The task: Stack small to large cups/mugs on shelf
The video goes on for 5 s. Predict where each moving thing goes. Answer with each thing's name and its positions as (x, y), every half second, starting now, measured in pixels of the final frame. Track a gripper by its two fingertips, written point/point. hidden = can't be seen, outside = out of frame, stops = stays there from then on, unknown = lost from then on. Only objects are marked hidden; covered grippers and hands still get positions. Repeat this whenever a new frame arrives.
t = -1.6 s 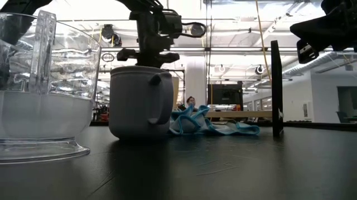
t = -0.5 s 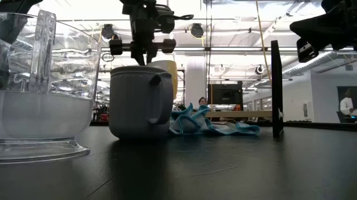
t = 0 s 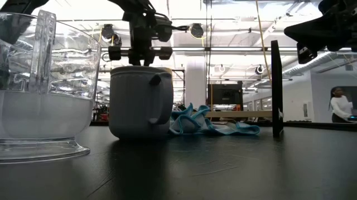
yellow and white mug: (157, 85) (161, 88) (165, 91) (168, 94) stops
left gripper: (139, 75)/(143, 75) (143, 79)/(148, 79) (148, 83)/(152, 83) (151, 87)/(156, 86) (153, 87)/(159, 86) (154, 74)/(161, 72) (155, 61)/(163, 59) (153, 35)/(159, 32) (150, 7)/(152, 5) outside (116, 6)/(117, 5)

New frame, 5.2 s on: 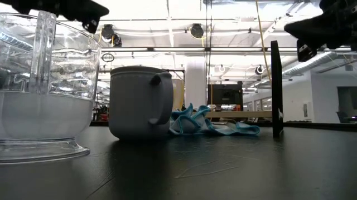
left gripper: (109, 12)/(109, 10) (107, 16)/(107, 14) (107, 16)/(107, 14) (106, 17)/(106, 14) (106, 19)/(106, 17) (105, 21)/(105, 19) (105, 21)/(105, 19) stops
right gripper: (284, 27)/(284, 29) (272, 13)/(273, 16) (244, 14)/(244, 16) (212, 32)/(213, 34) (195, 45)/(196, 47) (180, 60)/(181, 62) (178, 68)/(180, 71) (177, 77)/(178, 79) (178, 82)/(181, 84) (178, 87)/(181, 89) (177, 92)/(179, 93)

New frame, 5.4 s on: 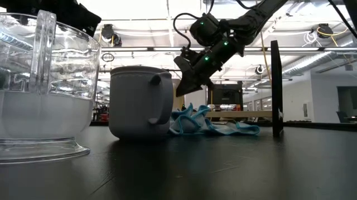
left gripper: (102, 21)/(102, 18) (101, 21)/(101, 19) (101, 24)/(101, 21) (101, 26)/(101, 24) (101, 27)/(101, 25) (101, 27)/(101, 25) (100, 28)/(100, 26) (92, 20)/(92, 17) (94, 26)/(94, 23) (92, 38)/(92, 36) (91, 51)/(90, 49)
right gripper: (176, 95)/(178, 97) (174, 92)/(176, 94) (170, 89)/(172, 91) (167, 90)/(168, 91) (164, 96)/(166, 97) (164, 96)/(167, 97) (161, 72)/(164, 74) (184, 35)/(185, 37) (212, 30)/(213, 32) (224, 30)/(225, 33) (235, 32)/(235, 34)

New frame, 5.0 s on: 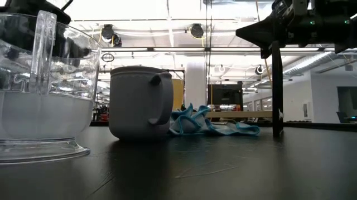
left gripper: (91, 52)/(90, 50) (90, 55)/(89, 52) (90, 54)/(89, 52) (91, 53)/(90, 51) (91, 53)/(90, 51) (91, 53)/(90, 51) (91, 53)/(90, 51) (90, 55)/(89, 53) (90, 53)/(89, 50) (94, 44)/(95, 44) (105, 25)/(110, 33)
right gripper: (235, 32)/(236, 34) (235, 31)/(236, 34) (238, 29)/(238, 32) (245, 21)/(246, 23) (257, 17)/(258, 20) (271, 21)/(271, 23) (284, 24)/(284, 27) stops

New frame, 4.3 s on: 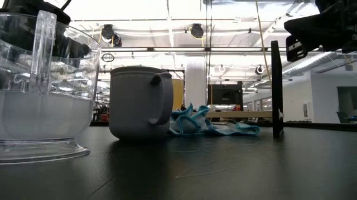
left gripper: (90, 51)/(89, 48) (101, 32)/(104, 37) (111, 13)/(119, 27) (116, 27)/(124, 36) (124, 59)/(129, 57) (129, 76)/(134, 73) (131, 85)/(136, 82) (133, 88)/(138, 85) (134, 89)/(139, 85) (134, 91)/(139, 88) (134, 91)/(139, 89)

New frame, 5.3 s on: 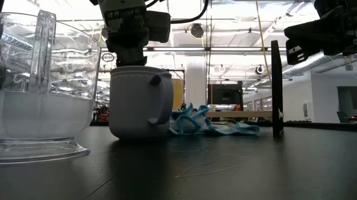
large gray mug: (141, 103) (135, 102) (123, 100) (121, 86) (128, 59) (132, 59) (136, 58) (127, 33) (114, 13) (85, 20) (52, 46)
left gripper: (134, 91)/(139, 89) (130, 90)/(136, 89) (126, 87)/(132, 86) (127, 67)/(133, 67) (132, 42)/(137, 42) (134, 39)/(140, 39) (137, 37)/(142, 36) (125, 16)/(131, 16) (110, 0)/(116, 0) (80, 6)/(86, 6) (56, 32)/(62, 32)

